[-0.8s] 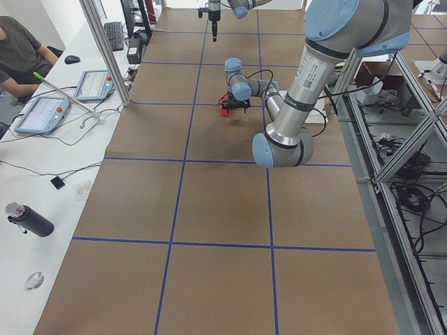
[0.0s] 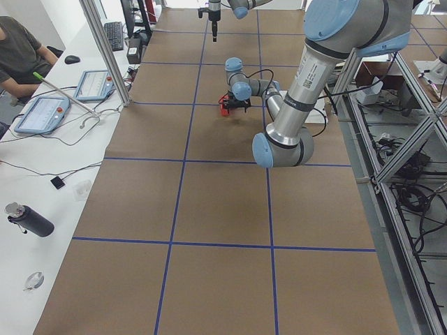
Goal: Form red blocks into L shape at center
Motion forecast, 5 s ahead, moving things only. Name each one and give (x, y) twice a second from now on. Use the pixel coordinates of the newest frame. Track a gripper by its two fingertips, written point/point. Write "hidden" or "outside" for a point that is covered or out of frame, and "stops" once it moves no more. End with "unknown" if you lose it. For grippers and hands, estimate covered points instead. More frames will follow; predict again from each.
robot's left gripper: (245, 112)/(229, 113) (245, 112)/(230, 113) (245, 112)/(230, 113) (245, 112)/(230, 112) (245, 112)/(230, 112) (250, 117)/(234, 116) (247, 131)/(231, 126) (229, 147)/(218, 135) (202, 181)/(198, 163) (183, 214)/(187, 192) (180, 228)/(184, 204)
robot's right gripper: (215, 43)/(215, 37) (215, 43)/(215, 37) (215, 43)/(215, 37) (215, 43)/(215, 37) (215, 43)/(215, 37) (215, 43)/(215, 37) (215, 41)/(215, 35) (209, 30)/(211, 25) (210, 22)/(211, 16) (211, 14)/(212, 9) (210, 14)/(211, 8)

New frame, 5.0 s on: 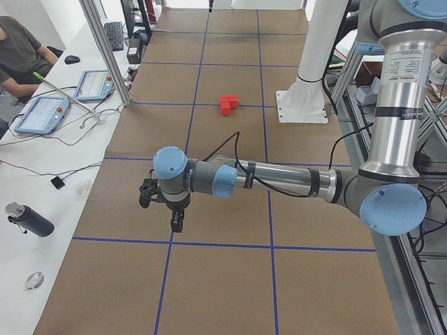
robot's left gripper: (180, 228)/(184, 204) (180, 227)/(184, 203) (180, 219)/(185, 195) (186, 215)/(191, 191) (190, 213)/(195, 189) (195, 217)/(200, 193) (194, 217)/(199, 193) (192, 214)/(198, 190) (191, 212)/(197, 189) stops
robot's right gripper: (210, 14)/(211, 8) (211, 14)/(212, 9) (208, 13)/(209, 8) (211, 13)/(212, 10) (214, 14)/(213, 11) (215, 18)/(213, 14) stops

